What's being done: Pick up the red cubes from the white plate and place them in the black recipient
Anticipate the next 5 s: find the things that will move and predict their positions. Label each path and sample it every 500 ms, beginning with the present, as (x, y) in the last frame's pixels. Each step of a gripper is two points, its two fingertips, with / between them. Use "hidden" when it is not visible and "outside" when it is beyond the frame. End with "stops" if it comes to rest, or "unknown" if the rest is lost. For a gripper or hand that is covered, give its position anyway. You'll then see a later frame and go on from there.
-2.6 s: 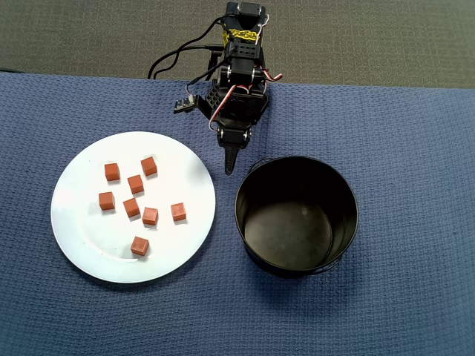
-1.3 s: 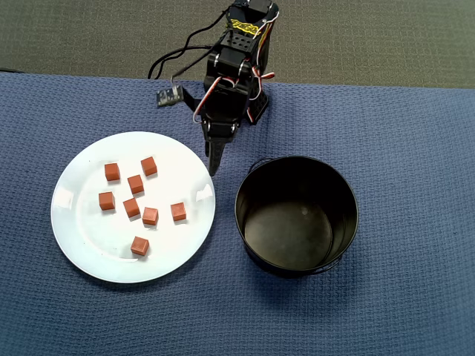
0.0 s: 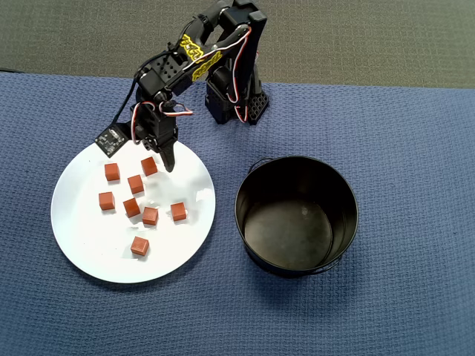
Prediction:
red cube: (149, 166) (149, 166) (149, 166) (201, 174) (252, 182) (288, 190) (303, 200) (317, 211) stops
red cube: (178, 211) (178, 211) (178, 211) (178, 211) (178, 211) (178, 211) (178, 211) (178, 211) (178, 210) (177, 209) (203, 201)
gripper: (149, 154)/(162, 168) (141, 163)/(149, 178) (143, 163)/(147, 169) (146, 164)/(146, 166) (219, 175)/(220, 177) (257, 187)/(271, 205) (142, 190)/(146, 212) (157, 195)/(159, 213) (167, 203)/(170, 217) (176, 204)/(177, 211) (177, 195)/(178, 197)

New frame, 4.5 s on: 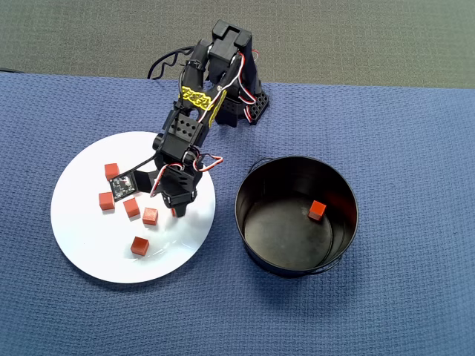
red cube: (177, 209) (203, 201) (275, 197) (313, 243) (311, 244) stops
red cube: (140, 246) (140, 246) (140, 246) (140, 246) (140, 246) (140, 246) (140, 246) (140, 246) (139, 245) (137, 232) (176, 219)
gripper: (176, 204)/(177, 211) (177, 195)/(178, 197) (269, 199)/(271, 200) (232, 198)/(241, 216) (134, 208)/(130, 223) (138, 226)/(130, 243) (147, 235)/(141, 251) (145, 241)/(140, 253) (143, 241)/(142, 244) (126, 227)/(125, 229) (184, 207)/(183, 209)

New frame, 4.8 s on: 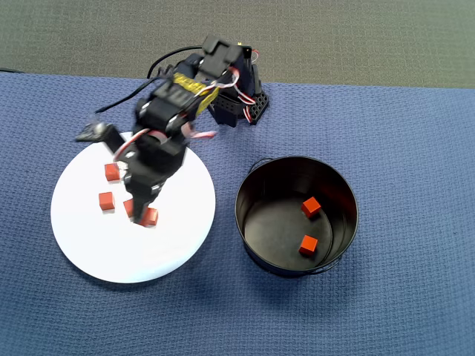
red cube: (140, 217) (231, 223) (289, 229) stops
red cube: (150, 217) (150, 217) (150, 217) (150, 217) (150, 217) (150, 217) (150, 217) (149, 216) (144, 210) (203, 213) (290, 229)
gripper: (144, 214)/(143, 216) (250, 195)/(251, 197) (236, 199)/(240, 217) (152, 197)/(151, 215) (134, 190)/(132, 206) (133, 199)/(130, 213) (147, 203)/(145, 218) (151, 210)/(151, 220) (150, 211)/(150, 213) (188, 214)/(188, 216) (292, 205)/(298, 213)

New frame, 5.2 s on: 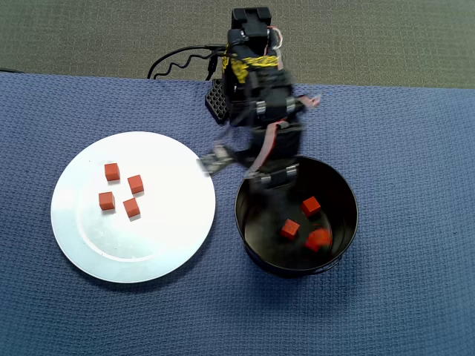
red cube: (313, 243) (306, 242) (299, 241) stops
red cube: (290, 229) (287, 228) (284, 227) (284, 227) (284, 227) (284, 227) (284, 227) (290, 226) (313, 223) stops
red cube: (321, 237) (323, 233) (325, 228) stops
red cube: (131, 208) (131, 208) (131, 208) (131, 208) (131, 208) (127, 202) (145, 196) (236, 196) (254, 228) stops
gripper: (264, 208)/(277, 226) (152, 194)/(156, 213) (121, 192)/(127, 209) (129, 204)/(137, 218) (129, 206)/(135, 217) (129, 207)/(130, 210) (129, 193)/(129, 196) (246, 188)/(247, 189) (211, 192)/(220, 212) (125, 180)/(127, 199) (107, 188)/(112, 206)

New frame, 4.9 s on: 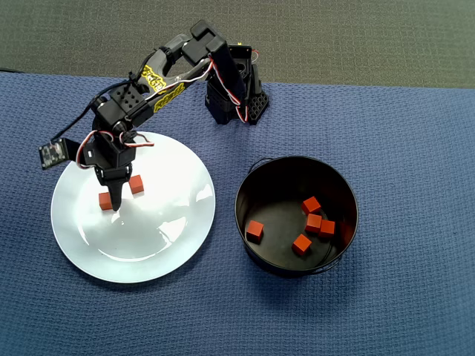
red cube: (107, 201) (107, 201) (105, 202) (105, 202) (105, 202) (103, 201) (119, 200) (204, 213) (289, 225) stops
gripper: (108, 186)/(112, 203) (105, 197)/(112, 214) (100, 199)/(107, 215) (101, 194)/(107, 211) (105, 197)/(111, 213) (104, 199)/(105, 201) (109, 196)/(109, 198) (214, 197)/(215, 198) (249, 192)/(262, 208) (116, 178)/(123, 199) (103, 175)/(111, 194)

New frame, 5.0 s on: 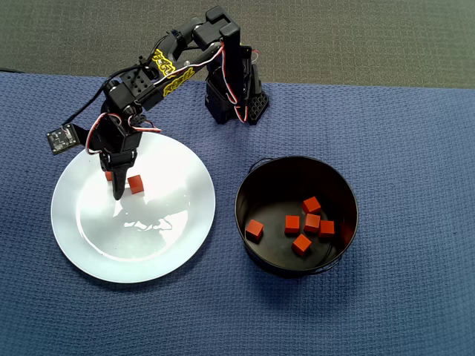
red cube: (135, 184) (135, 184) (135, 184) (136, 183) (162, 187) (206, 192) (249, 198) (275, 224) stops
gripper: (103, 175)/(111, 194) (117, 177)/(123, 194) (126, 177)/(132, 194) (129, 180)/(134, 192) (131, 181)/(131, 183) (132, 184)/(132, 186) (243, 197)/(244, 199) (191, 192)/(203, 215) (114, 164)/(124, 191) (109, 164)/(115, 187) (109, 165)/(108, 184)

